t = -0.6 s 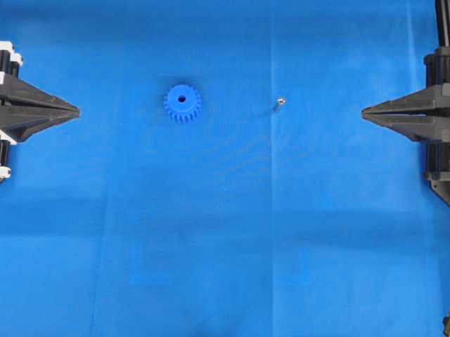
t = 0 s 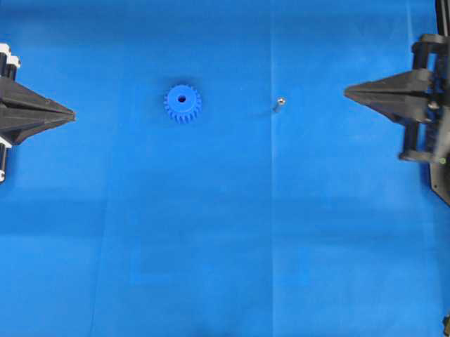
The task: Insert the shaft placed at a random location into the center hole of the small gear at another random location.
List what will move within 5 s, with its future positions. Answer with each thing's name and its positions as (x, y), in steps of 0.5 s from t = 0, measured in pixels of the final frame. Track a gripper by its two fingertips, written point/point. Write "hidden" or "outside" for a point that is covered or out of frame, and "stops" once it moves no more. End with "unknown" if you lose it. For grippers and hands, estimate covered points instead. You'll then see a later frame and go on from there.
small metal shaft: (279, 105) (279, 105) (279, 105) (279, 105) (275, 102) (269, 98) (263, 94) (245, 91) (219, 89) (193, 87) (183, 88)
robot's right gripper: (349, 94)/(349, 93) (293, 109)/(304, 73) (272, 115)/(285, 84) (276, 107)/(280, 98) (277, 107)/(278, 104) (282, 99)/(283, 96) (273, 97)/(274, 93) (218, 88)/(219, 84) (179, 80)/(180, 77) (178, 86)/(180, 82) (178, 89)/(179, 86)

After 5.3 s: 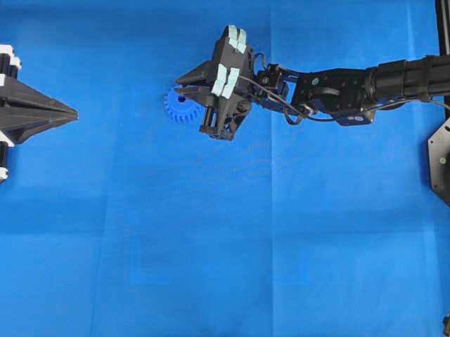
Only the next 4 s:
small metal shaft: (183, 88) (180, 79) (178, 87) (177, 94) (177, 94) (178, 93) (178, 93) (180, 96) (181, 98)
robot's right gripper: (177, 89)/(179, 86) (175, 79)/(176, 76) (171, 94)/(173, 91) (171, 96)/(172, 92) (168, 87)/(169, 83) (170, 88)/(171, 85) (173, 95)/(174, 91) (176, 100)/(178, 96) (175, 106)/(180, 92)

